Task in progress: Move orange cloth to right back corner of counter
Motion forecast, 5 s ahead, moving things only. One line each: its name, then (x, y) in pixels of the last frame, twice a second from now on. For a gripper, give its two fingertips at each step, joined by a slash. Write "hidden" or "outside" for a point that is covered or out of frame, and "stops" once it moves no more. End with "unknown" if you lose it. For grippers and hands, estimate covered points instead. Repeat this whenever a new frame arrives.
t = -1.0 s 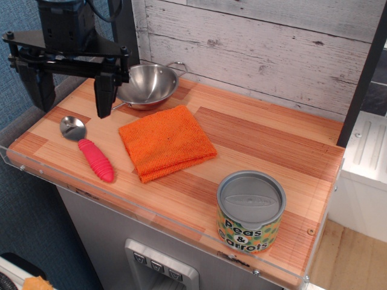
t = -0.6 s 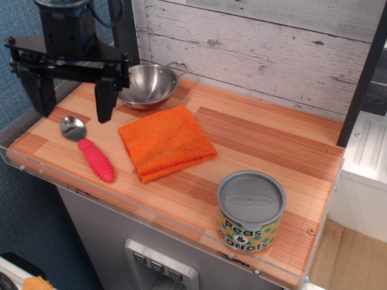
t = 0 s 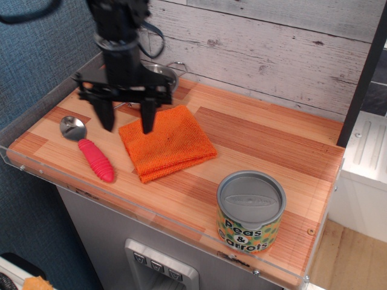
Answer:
folded orange cloth: (167, 143) (166, 143) (166, 143) (186, 142) (206, 141) (226, 140) (255, 139) (279, 139) (285, 140) (279, 136) (274, 131)
black robot gripper: (109, 130)/(147, 133) (134, 137)/(156, 137) (159, 143)/(164, 141) (180, 144)/(186, 143) (201, 144)/(207, 144) (222, 145)/(228, 146) (250, 143)/(257, 144) (273, 142)/(280, 143) (279, 143)/(286, 144) (268, 116)/(294, 119) (258, 89)/(302, 94)

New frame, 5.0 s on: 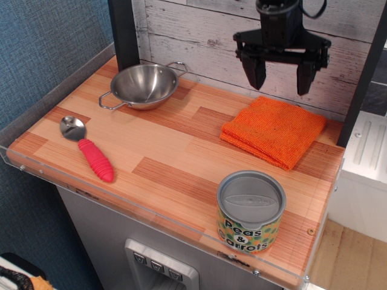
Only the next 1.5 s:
black robot gripper: (258, 89)/(302, 94) (209, 84)/(257, 92) (135, 79)/(184, 85) (78, 73)/(130, 75)

